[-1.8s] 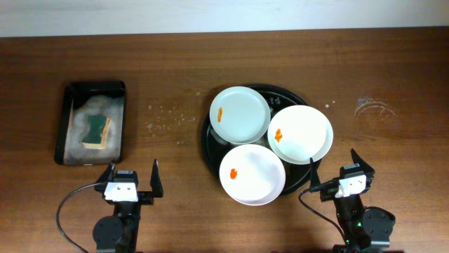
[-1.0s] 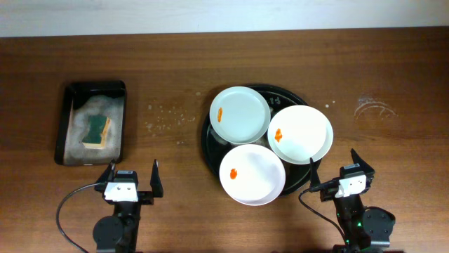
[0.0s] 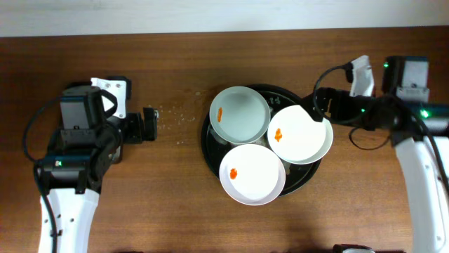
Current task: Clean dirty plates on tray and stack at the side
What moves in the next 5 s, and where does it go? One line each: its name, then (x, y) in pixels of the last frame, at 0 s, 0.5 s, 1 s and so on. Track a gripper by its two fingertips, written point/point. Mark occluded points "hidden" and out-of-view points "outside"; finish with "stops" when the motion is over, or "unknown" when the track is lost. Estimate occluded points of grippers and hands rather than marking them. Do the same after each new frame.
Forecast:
green and yellow sponge: hidden hidden (96, 131) (97, 132) (99, 132) (100, 132) (102, 134) (105, 134) (105, 135) stops
robot's left gripper: (115, 111)/(155, 112) (77, 123)/(99, 117) (97, 131)/(98, 131) (85, 132)/(106, 126) (99, 147)/(99, 147) (74, 125)/(103, 115) (109, 129)/(109, 129) (89, 139)/(114, 131) (94, 147)/(117, 139) (98, 142)/(116, 135) (98, 142)/(119, 134)
robot's right gripper: (302, 103)/(330, 108) (290, 113)/(314, 116) stops

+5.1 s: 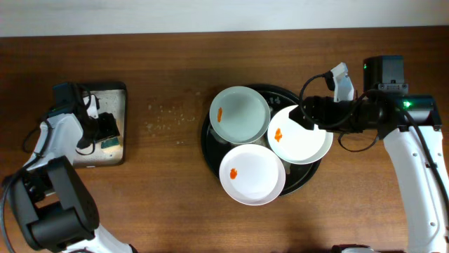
green and yellow sponge: (108, 136) (108, 136) (106, 134) (106, 133) (150, 122) (209, 106) (227, 109) (229, 111) (228, 115) (223, 115) (220, 114)
robot's left gripper: (97, 139)/(117, 131) (106, 136)/(116, 133) (108, 137)/(108, 137) (107, 134)/(107, 134) (124, 103)/(124, 103) (225, 83)/(225, 83) (225, 108)/(225, 108) (227, 108)/(227, 108) (230, 114)/(230, 114) (215, 111)/(215, 111) (215, 111)/(215, 111)
robot's right gripper: (291, 115)/(313, 118) (291, 115)/(313, 118) (291, 114)/(313, 117) (291, 113)/(313, 116) (291, 111)/(313, 114) (278, 107)/(294, 109) (264, 110)/(274, 111) (263, 119)/(264, 119) (260, 122)/(261, 122) (260, 122)/(261, 122) (265, 103)/(275, 103)

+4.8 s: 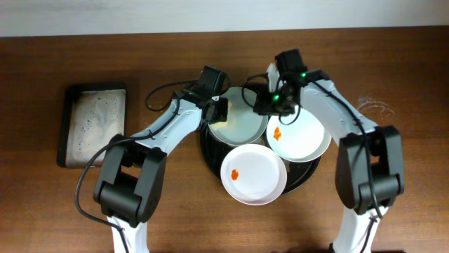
pale grey plate: (238, 116) (239, 115) (241, 114) (249, 113) (259, 111) (267, 108) (272, 100) (276, 92) (275, 94) (272, 98) (269, 103)
robot's left gripper: (215, 111)/(215, 111) (215, 110)/(215, 110) (219, 109)/(219, 109) (242, 109)/(242, 109) (229, 114)/(229, 114) (213, 109)/(213, 109) stops
robot's right gripper: (255, 108)/(267, 109) (262, 111)/(270, 111) (264, 112)/(264, 112) (279, 108)/(279, 108) (281, 109)/(281, 109) (303, 98)/(303, 98) (295, 86)/(295, 86) (293, 83)/(293, 83) (292, 82)/(292, 82) (288, 82)/(288, 82) (291, 86)/(291, 86)

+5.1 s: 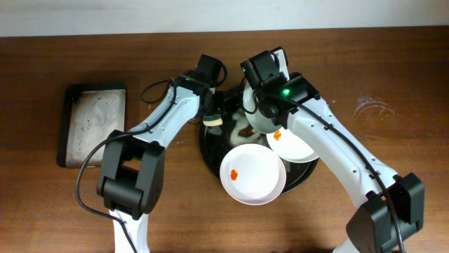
green and yellow sponge: (213, 115) (213, 115) (213, 115) (214, 114) (208, 113) (161, 111) (115, 108) (99, 121) (97, 127) (86, 107) (153, 112)
pale grey plate: (269, 104) (271, 96) (273, 89) (287, 82) (339, 82) (364, 96) (388, 110) (398, 115) stops
robot's left gripper: (212, 108)/(212, 108) (212, 109)/(212, 109) (212, 109)/(212, 109) (212, 108)/(212, 108) (216, 108)/(216, 108) (217, 109)/(217, 109) (168, 90)/(168, 90) (102, 130)/(102, 130) (93, 114)/(93, 114) (84, 100)/(84, 100) (132, 92)/(132, 92)
robot's right gripper: (291, 86)/(291, 86) (292, 86)/(292, 86) (293, 76)/(294, 76) (293, 77)/(293, 76) (408, 89)/(408, 89) (426, 116)/(437, 132) (360, 71)/(379, 82) (348, 71)/(368, 80) (348, 71)/(368, 80) (349, 74)/(369, 83) (339, 95)/(359, 104)

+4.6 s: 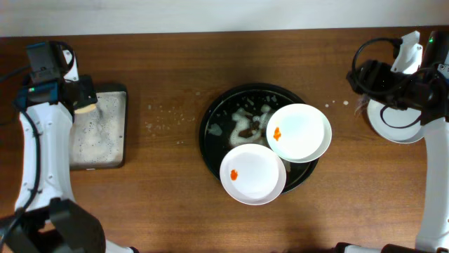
green and yellow sponge: (84, 103) (171, 115) (257, 127) (283, 130) (277, 127) (276, 125) (250, 116) (272, 123) (279, 121) (250, 115) (241, 110)
cream white plate: (299, 133) (298, 133) (298, 132) (296, 131) (295, 129) (294, 127) (298, 129) (297, 129) (295, 128) (299, 125) (302, 113)
robot's left gripper: (79, 93)/(79, 93) (176, 79)/(176, 79) (285, 118)/(285, 118) (280, 136)/(280, 136) (278, 123)/(278, 123) (267, 121)/(267, 121) (251, 105)/(251, 105) (271, 111)/(271, 111) (275, 120)/(275, 120) (257, 107)/(257, 107) (241, 108)/(241, 108)
robot's right gripper: (348, 75)/(368, 84) (339, 101)/(359, 110) (323, 137)/(331, 141) (322, 138)/(324, 139) (321, 139)/(322, 140) (321, 139)/(322, 139) (332, 134)/(333, 134) (325, 137)/(330, 139) (324, 137)/(324, 138) (323, 139)/(323, 139) (325, 120)/(326, 120)

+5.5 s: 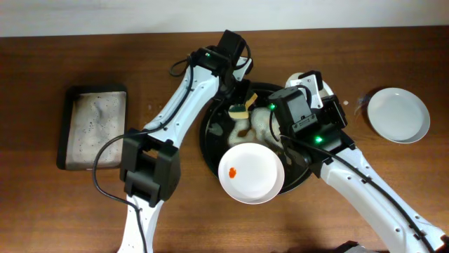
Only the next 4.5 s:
green and yellow sponge: (242, 107) (246, 102) (251, 102) (257, 111) (263, 119) (246, 117) (236, 116) stops
cream white plate: (307, 103) (300, 117) (297, 127) (296, 129) (296, 131) (301, 116) (305, 106) (305, 105) (315, 102) (367, 103)
robot's left gripper: (241, 100)/(241, 100) (237, 99)/(237, 99) (265, 98)/(265, 98) (279, 122)/(279, 122) (263, 115)/(263, 115) (246, 109)/(246, 109) (235, 107)/(235, 107) stops
robot's right gripper: (335, 100)/(336, 100) (327, 108)/(327, 108) (325, 132)/(325, 132) (325, 132)/(325, 132) (328, 133)/(328, 133) (334, 108)/(334, 108) (326, 94)/(326, 94) (321, 95)/(321, 95) (333, 108)/(333, 108) (430, 119)/(430, 119)

